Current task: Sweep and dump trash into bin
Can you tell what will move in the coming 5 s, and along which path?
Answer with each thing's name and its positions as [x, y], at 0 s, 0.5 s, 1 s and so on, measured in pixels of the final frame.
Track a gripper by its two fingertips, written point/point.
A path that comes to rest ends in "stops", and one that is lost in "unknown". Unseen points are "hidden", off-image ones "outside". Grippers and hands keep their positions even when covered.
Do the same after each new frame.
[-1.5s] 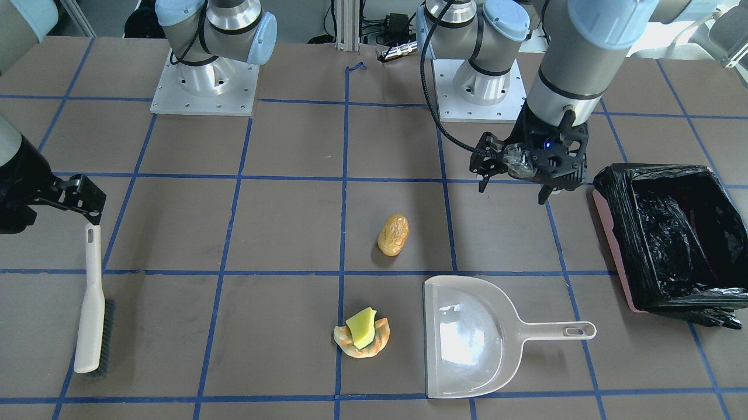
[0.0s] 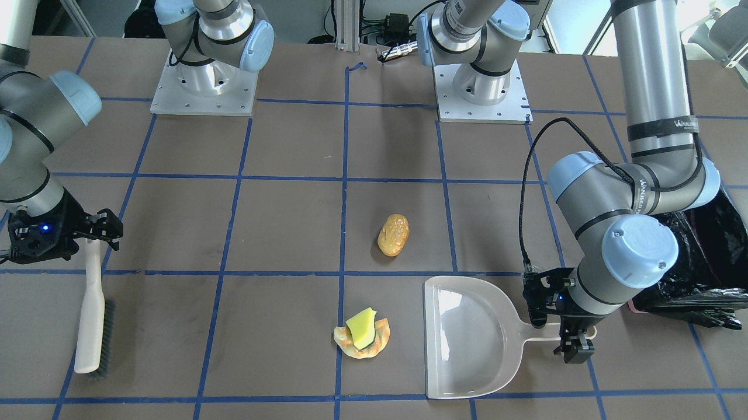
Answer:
white hand brush: [92, 308] [99, 309] [102, 309] [101, 310] [139, 306] [211, 302] [271, 304] [318, 308] [348, 314] [383, 313] [414, 308]
curved croissant: [362, 342] [362, 342] [362, 342] [362, 342] [362, 342] [362, 342] [362, 342] [369, 344] [387, 351] [414, 363] [434, 372]
yellow and green sponge: [361, 327] [361, 327] [361, 327] [361, 327] [361, 327] [361, 327] [361, 327] [369, 330] [389, 337] [419, 351] [444, 364]
robot's left gripper: [557, 351]/[546, 304] [559, 354]/[547, 310] [557, 353]/[546, 315] [553, 343]/[548, 327] stops
robot's right gripper: [117, 247]/[71, 256] [109, 252]/[81, 259] [103, 254]/[89, 257] [99, 255]/[84, 257] [151, 243]/[136, 244] [250, 229]/[237, 228] [307, 241]/[295, 240] [331, 249]/[318, 248] [363, 255]/[351, 254] [402, 256]/[390, 254] [430, 251]/[418, 249]

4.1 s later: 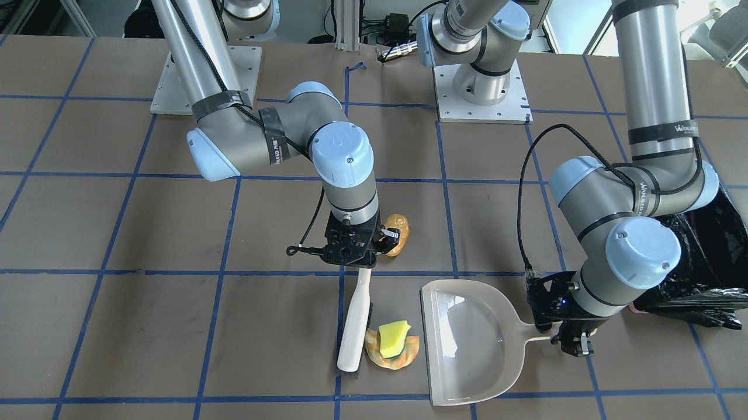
white hand brush: [355, 315] [392, 312] [421, 306] [417, 291] [383, 266] [349, 242] [347, 232] [355, 226] [368, 220] [393, 216] [419, 212]
white plastic dustpan: [483, 341] [483, 341] [483, 341] [484, 334] [485, 322] [487, 310] [482, 282] [474, 249] [469, 227] stops
golden-brown potato: [394, 234] hidden [394, 234] [394, 234] [394, 234] [394, 234] [394, 234] [394, 234] [400, 234] [420, 233] [439, 232]
curved croissant: [392, 352] [421, 366] [437, 374] [446, 369] [451, 354] [455, 339] [450, 310] [442, 276] [439, 252] [449, 253] [459, 253]
yellow and green sponge: [394, 338] [427, 355] [449, 366] [462, 365] [466, 352] [471, 340] [466, 310] [459, 275] [456, 252] [466, 254] [475, 256]
robot's left gripper: [553, 342]/[549, 326] [553, 342]/[549, 326] [554, 342]/[549, 326] [554, 342]/[549, 326] [554, 342]/[549, 326] [555, 321]/[551, 305] [546, 273]/[542, 259] [530, 240]/[527, 227] stops
robot's right gripper: [373, 256]/[361, 255] [410, 254]/[398, 252] [438, 250]/[426, 248] [461, 241]/[449, 239] [443, 227]/[430, 225] [374, 193]/[362, 191] [344, 162]/[333, 160] [365, 164]/[354, 162] [388, 173]/[377, 172] [421, 176]/[410, 175] [443, 167]/[432, 165]

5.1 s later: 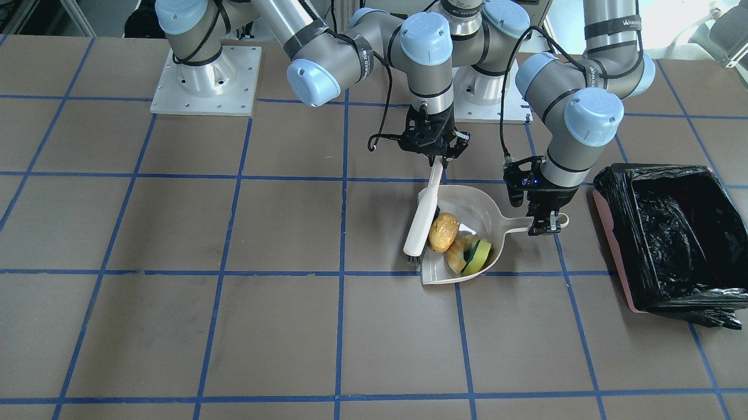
white hand brush: [423, 211] [408, 215] [389, 221] [321, 248] [213, 275] [104, 303] [76, 315] [80, 313] [84, 310] [87, 306] [90, 303]
white plastic dustpan: [471, 231] [471, 232] [471, 233] [469, 246] [547, 235] [627, 224] [681, 211] [710, 199] [738, 188] [723, 246] [707, 303]
golden-brown potato: [443, 232] [442, 233] [442, 234] [442, 244] [528, 224] [616, 204] [658, 197] [658, 203] [658, 209] stops
curved croissant: [460, 253] [460, 254] [461, 256] [463, 268] [545, 257] [630, 246] [680, 237] [697, 238] [714, 238] [702, 236] [691, 233]
yellow and green sponge: [477, 257] [477, 257] [478, 259] [483, 271] [569, 258] [657, 245] [708, 238] [723, 239] [738, 241] [715, 252] [692, 263]
robot's left gripper: [530, 235]/[527, 222] [531, 235]/[528, 223] [531, 236]/[528, 223] [532, 245]/[526, 232] [587, 245]/[576, 231] [678, 218]/[665, 205] outside outside outside outside outside
robot's right gripper: [444, 166]/[433, 164] [440, 165]/[429, 164] [406, 170]/[395, 169] [339, 195]/[326, 193] [215, 231]/[201, 230] [108, 241]/[94, 242] [88, 258]/[74, 258] [95, 257]/[82, 257] [102, 256]/[89, 256] [104, 255]/[91, 255] [109, 254]/[88, 254]

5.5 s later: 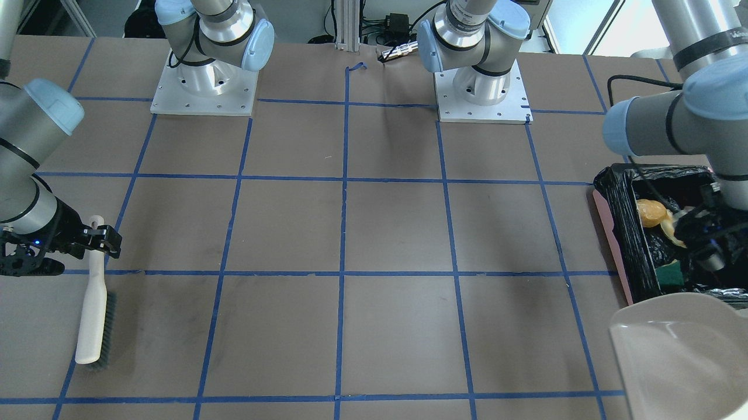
white plastic dustpan: [692, 360] [608, 348] [525, 335] [484, 329] stops
robot's left gripper: outside [636, 358]/[626, 341] [563, 336]/[558, 319] [555, 338]/[551, 321] [547, 336]/[544, 320] [554, 343]/[537, 299] [553, 287]/[518, 244] [534, 184]/[483, 158] [539, 151]/[482, 142] [560, 150]/[500, 148] [561, 150]/[502, 150]
robot's right gripper: [118, 255]/[84, 255] [122, 255]/[88, 255] [126, 255]/[92, 253] [131, 252]/[97, 247] [139, 254]/[105, 247] [133, 256]/[95, 248] [116, 244]/[72, 236] [138, 212]/[85, 207] [169, 163]/[108, 159] [184, 150]/[122, 148] [190, 146]/[127, 144]

